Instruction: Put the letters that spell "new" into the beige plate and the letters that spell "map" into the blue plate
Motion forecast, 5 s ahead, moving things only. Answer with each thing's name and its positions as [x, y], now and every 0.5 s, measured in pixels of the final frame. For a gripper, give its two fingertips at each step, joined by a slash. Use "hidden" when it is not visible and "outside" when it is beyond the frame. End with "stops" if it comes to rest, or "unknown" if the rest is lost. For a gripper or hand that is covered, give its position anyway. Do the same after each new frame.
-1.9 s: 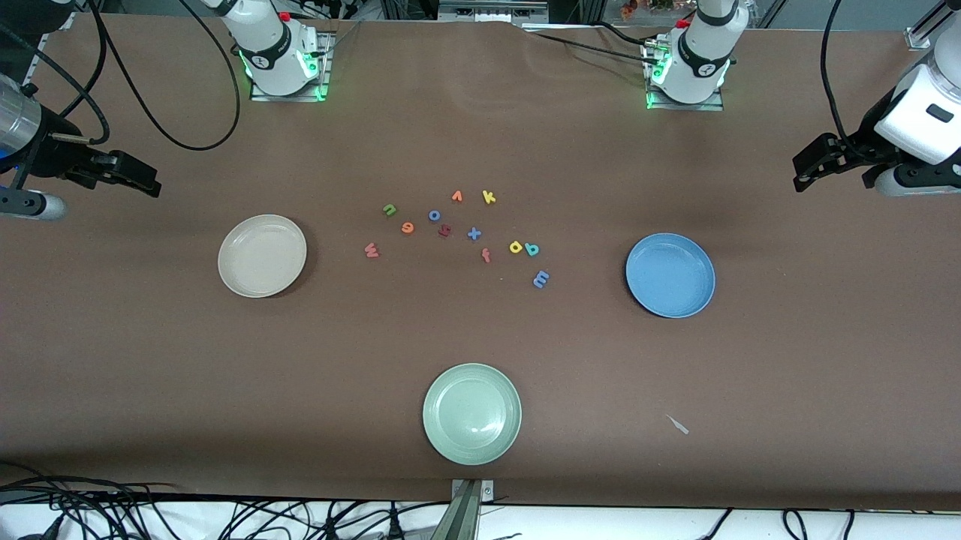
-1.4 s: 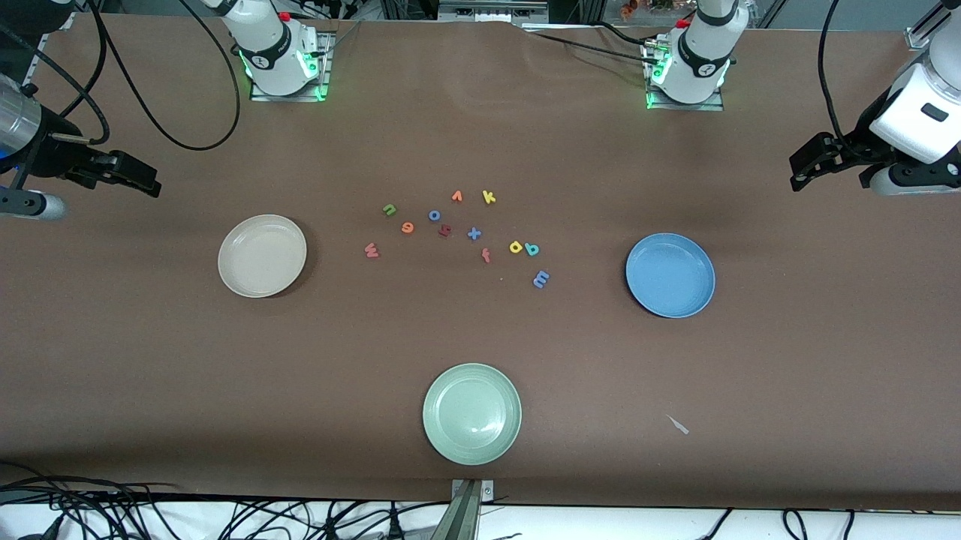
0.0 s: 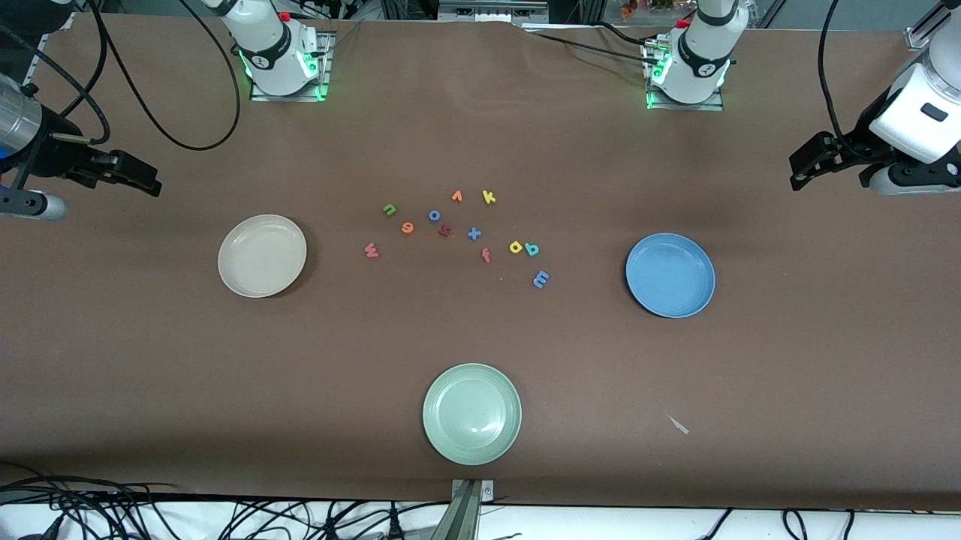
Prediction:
robot's right gripper: [99, 183]/[157, 191] [99, 183]/[157, 191] [99, 183]/[157, 191] [99, 183]/[157, 191] [99, 183]/[157, 190] [99, 183]/[157, 190] [99, 183]/[157, 190] [99, 183]/[157, 190] [100, 182]/[157, 189] [137, 204]/[192, 209] [216, 233]/[267, 232]

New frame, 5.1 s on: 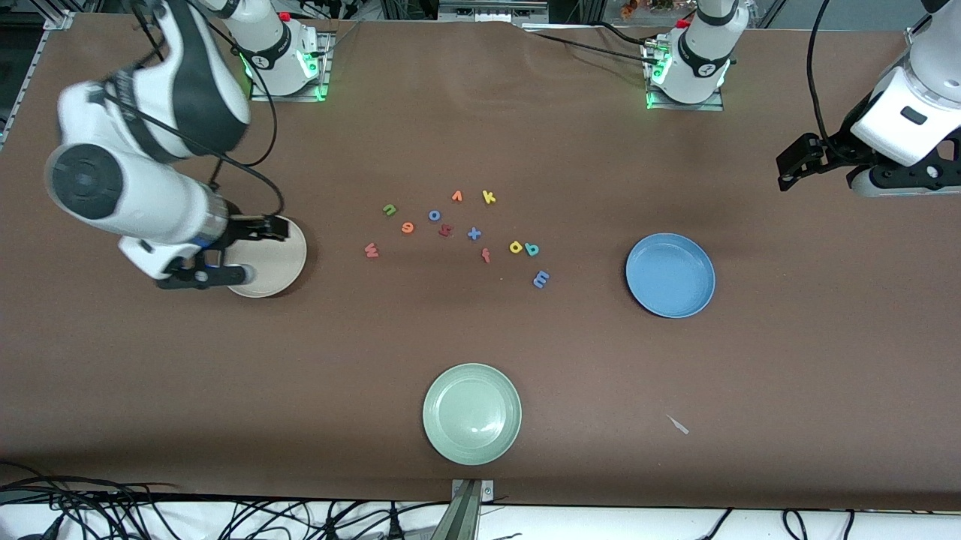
red letter w: [371, 251] [371, 251] [371, 251] hidden hidden hidden hidden hidden hidden [275, 253] [275, 253]
robot's left gripper: [783, 184]/[846, 181] [717, 191]/[777, 194] [622, 229]/[671, 241] [556, 274]/[594, 295] [524, 270]/[557, 292] [527, 261]/[558, 284] [532, 268]/[557, 287] [535, 274]/[553, 287] [559, 280]/[568, 287] [624, 271]/[632, 279] [661, 270]/[669, 278]
robot's right gripper: [227, 238]/[278, 235] [300, 262]/[343, 255] [334, 253]/[372, 243] [349, 259]/[384, 245] [356, 261]/[383, 250] [366, 260]/[376, 256] [347, 263]/[357, 258] [274, 265]/[284, 259] [260, 260]/[278, 251] [292, 246]/[330, 229] [342, 235]/[378, 217]

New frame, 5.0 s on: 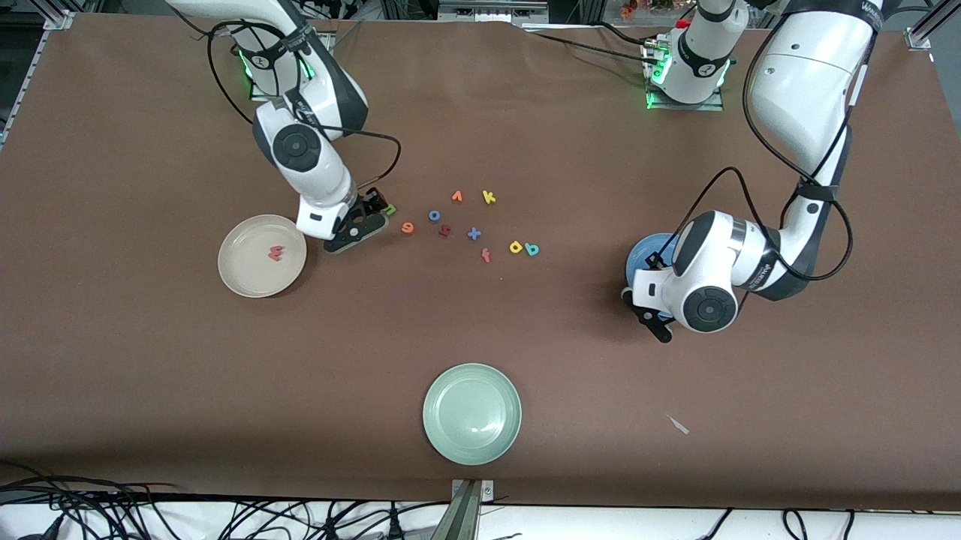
green letter n: [389, 210] hidden hidden hidden hidden hidden hidden hidden hidden [294, 252] hidden
robot's left gripper: [661, 270]/[669, 278] [652, 263]/[673, 287] [600, 248]/[636, 270] [542, 238]/[583, 235] [516, 251]/[552, 234] [513, 255]/[546, 237] [516, 254]/[541, 239] [522, 252]/[536, 244] [526, 254]/[536, 248] [582, 248]/[594, 244] [651, 258]/[664, 257]
robot's right gripper: [341, 235]/[377, 217] [362, 226]/[395, 206] [370, 225]/[400, 204] [373, 221]/[397, 203] [376, 218]/[396, 203] [380, 217]/[393, 207] [383, 216]/[391, 209] [346, 225]/[356, 218] [282, 237]/[293, 232] [264, 255]/[286, 247] [297, 246]/[338, 242]

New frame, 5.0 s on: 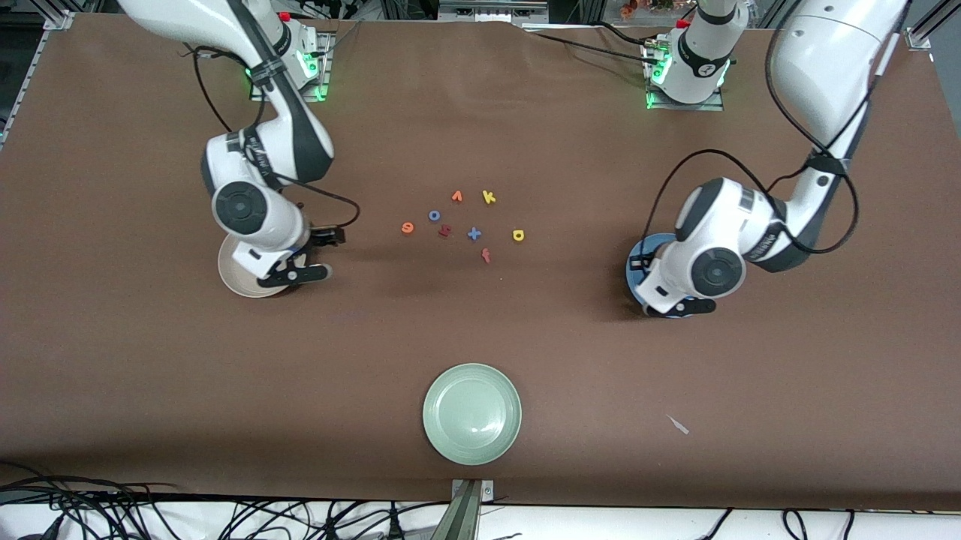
orange letter e: [407, 228] hidden hidden [407, 228] [407, 228] [407, 228] [407, 228] [404, 229] [375, 235] hidden hidden
robot's left gripper: [650, 258]/[662, 257] [669, 264]/[685, 264] [644, 257]/[684, 255] [572, 241]/[611, 234] [515, 230]/[551, 223] [506, 229]/[537, 225] [510, 231]/[534, 228] [516, 232]/[529, 230] [520, 238]/[531, 237] [590, 246]/[602, 244] [647, 257]/[659, 257]
robot's right gripper: [295, 247]/[336, 242] [362, 236]/[401, 242] [387, 231]/[423, 241] [392, 226]/[423, 233] [398, 225]/[421, 230] [399, 225]/[419, 230] [400, 227]/[415, 231] [402, 228]/[413, 230] [369, 232]/[381, 234] [278, 240]/[290, 239] [250, 239]/[279, 237]

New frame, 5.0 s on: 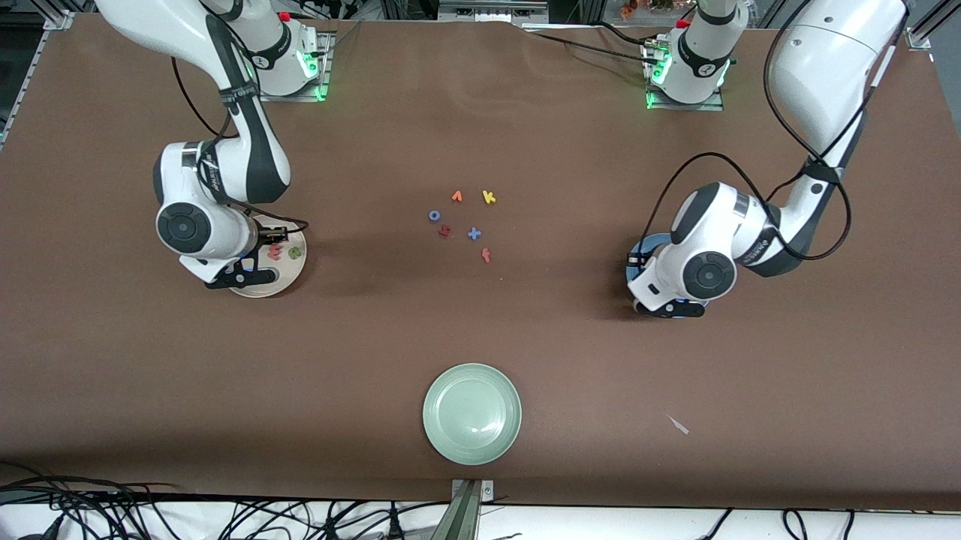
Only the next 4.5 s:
robot's left gripper: [646, 257]/[658, 257] [654, 254]/[675, 256] [653, 255]/[700, 260] [739, 252]/[800, 258] [791, 220]/[855, 221] [774, 196]/[836, 196] [772, 193]/[833, 193] [772, 192]/[833, 191] [770, 185]/[831, 184] [772, 184]/[833, 183]
robot's right gripper: [251, 240]/[278, 237] [238, 216]/[285, 210] [216, 201]/[266, 195] [196, 194]/[249, 186] [114, 176]/[172, 176] [111, 180]/[170, 183] [110, 177]/[167, 180] [102, 178]/[158, 181] [94, 182]/[152, 182] [93, 185]/[152, 184]

